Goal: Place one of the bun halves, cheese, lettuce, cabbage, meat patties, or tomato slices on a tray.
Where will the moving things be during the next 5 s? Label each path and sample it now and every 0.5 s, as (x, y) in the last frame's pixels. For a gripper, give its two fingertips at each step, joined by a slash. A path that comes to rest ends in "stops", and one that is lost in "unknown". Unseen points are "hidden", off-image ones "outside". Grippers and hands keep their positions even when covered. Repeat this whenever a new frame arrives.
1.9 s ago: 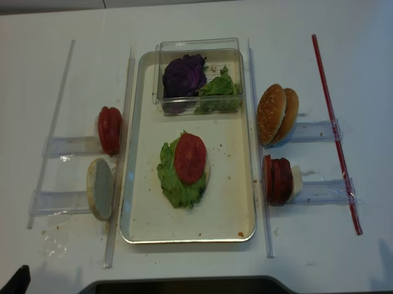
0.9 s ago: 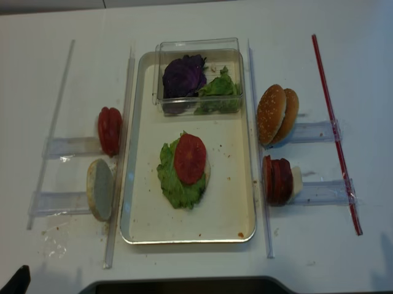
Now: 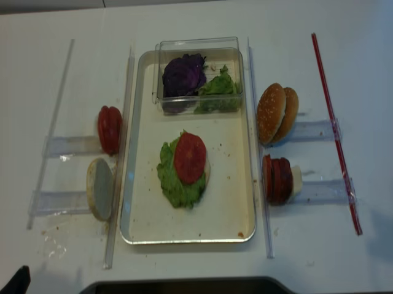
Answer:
right gripper: outside (362, 178)/(364, 182) (333, 175)/(335, 178) (301, 174)/(304, 177) (281, 171)/(284, 175) (268, 183)/(276, 186) (265, 188)/(275, 191) (263, 187)/(274, 189) (257, 174)/(269, 176) (258, 173)/(271, 175) (258, 172)/(271, 173)

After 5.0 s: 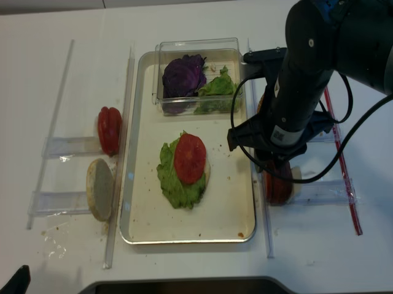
round pink meat slice: (268, 178) (268, 178) (268, 179) (269, 179) (259, 169) (253, 163) (236, 155) (225, 159) (216, 150) (206, 150) (197, 149)
right gripper: (259, 172)/(271, 173) (258, 176)/(271, 176) (266, 174)/(271, 175) (267, 174)/(272, 174) (259, 162)/(264, 164) (254, 157)/(259, 158) (237, 149)/(241, 151) (226, 154)/(230, 156) (217, 145)/(221, 148) (209, 144)/(213, 147) (201, 143)/(204, 146)

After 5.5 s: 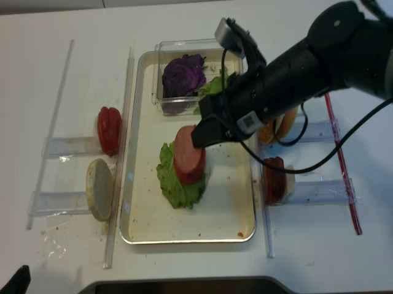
round pink meat slice: (188, 149) (186, 151) (184, 152) (182, 154) (183, 155) (184, 155) (186, 157) stops
right gripper: (193, 142)/(196, 146) (191, 143)/(194, 147) (189, 144)/(192, 149) (187, 145)/(190, 150) (188, 146)/(190, 151) (189, 146)/(191, 151) (186, 143)/(197, 153) (184, 139)/(202, 154) (185, 138)/(202, 152) (184, 139)/(203, 154) (184, 142)/(203, 156)

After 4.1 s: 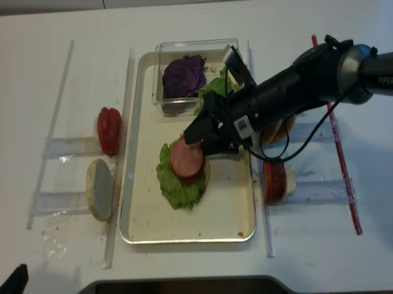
right gripper: (185, 137)/(202, 152) (184, 140)/(203, 154) (184, 143)/(203, 156) (187, 142)/(205, 153) (189, 142)/(207, 152) (196, 128)/(216, 134) (204, 115)/(226, 115) (216, 97)/(241, 95) (229, 85)/(255, 80) (255, 71)/(281, 63) (274, 63)/(300, 55)

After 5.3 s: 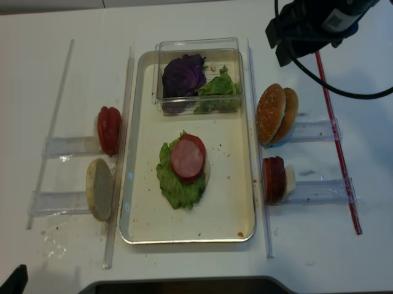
right gripper: (279, 61)/(305, 53) (320, 51)/(350, 45) (358, 86)/(385, 83) (379, 127)/(391, 125) (392, 167)/(392, 165) outside outside outside outside outside outside

